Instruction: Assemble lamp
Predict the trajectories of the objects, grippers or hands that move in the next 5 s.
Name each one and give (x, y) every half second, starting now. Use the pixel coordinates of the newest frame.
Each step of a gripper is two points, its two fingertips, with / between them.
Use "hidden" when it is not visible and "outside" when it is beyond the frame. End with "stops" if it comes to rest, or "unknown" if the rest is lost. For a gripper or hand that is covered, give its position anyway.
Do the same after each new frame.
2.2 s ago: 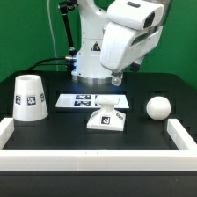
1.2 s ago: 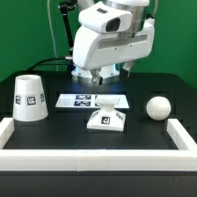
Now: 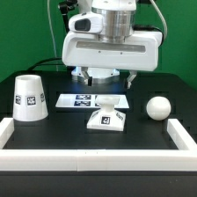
white lamp base: (106, 115) (106, 115) (106, 115) (106, 115) (107, 115) (108, 115) (123, 123) (141, 130) (155, 137) (158, 138) (159, 139)
gripper: (92, 86)/(123, 87) (90, 94)/(120, 95) (91, 95)/(121, 95) (92, 103)/(122, 103) (96, 103)/(118, 103) (96, 104)/(119, 104) (110, 111)/(134, 110) (127, 118)/(153, 117) (143, 124)/(169, 123) (146, 127)/(174, 126) (142, 127)/(177, 125)

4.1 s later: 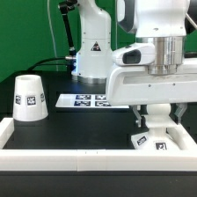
gripper: (145, 125)/(172, 123) (146, 127)/(174, 126) (137, 124)/(172, 121) (130, 98)/(162, 97) (130, 97)/(161, 96) (134, 96)/(163, 99) (140, 96)/(168, 99) (148, 96)/(178, 97) (145, 99)/(175, 100) (140, 97)/(170, 99) (142, 95)/(172, 94)

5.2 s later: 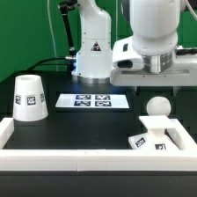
white lamp bulb: (159, 108) (159, 108) (159, 108) (159, 108) (159, 108) (156, 107) (152, 101) (148, 90) (146, 87) (139, 88) (134, 90)
gripper: (141, 95)/(170, 94) (143, 100)/(172, 100) (142, 101)/(171, 101) (143, 104)/(171, 104) (144, 108)/(173, 109) (146, 109)/(170, 109) (140, 102)/(164, 100) (136, 86)/(162, 83) (132, 90)/(158, 86) (125, 88)/(152, 85) (118, 88)/(146, 86)

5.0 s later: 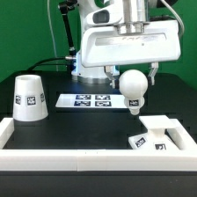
white lamp bulb: (134, 90) (139, 85) (145, 79) (150, 75) (154, 76) (157, 79) (158, 83) (158, 87) (159, 90) (160, 95) (159, 96)
gripper: (118, 88)/(146, 86) (126, 81)/(154, 79) (133, 70)/(161, 68) (130, 70)/(158, 70) (136, 67)/(164, 67) (141, 70)/(169, 72) (143, 74)/(170, 76) (143, 76)/(171, 78) (146, 79)/(173, 81) (147, 85)/(174, 86) (146, 88)/(172, 89)

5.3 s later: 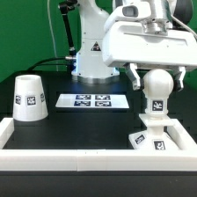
white lamp bulb: (158, 95) (157, 95) (157, 95) (158, 95) (158, 95) (157, 95) (159, 95) (158, 96) (162, 95) (161, 96) (161, 97)
gripper: (143, 88)/(174, 90) (143, 84)/(175, 86) (145, 78)/(177, 79) (148, 87)/(178, 84) (143, 90)/(174, 85) (146, 90)/(171, 86) (145, 89)/(175, 86) (142, 89)/(173, 88) (149, 87)/(174, 88) (149, 88)/(172, 91) (145, 90)/(179, 90)

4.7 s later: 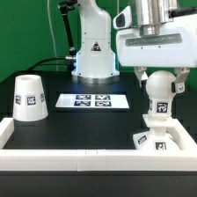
gripper: (148, 88)/(174, 91) (144, 90)/(180, 89) (142, 92)/(179, 88) (145, 94)/(175, 89) (152, 95)/(170, 90) (159, 96)/(165, 90) (159, 95)/(163, 91) (153, 95)/(169, 91) (149, 93)/(176, 92) (145, 93)/(176, 93) (144, 92)/(173, 94)

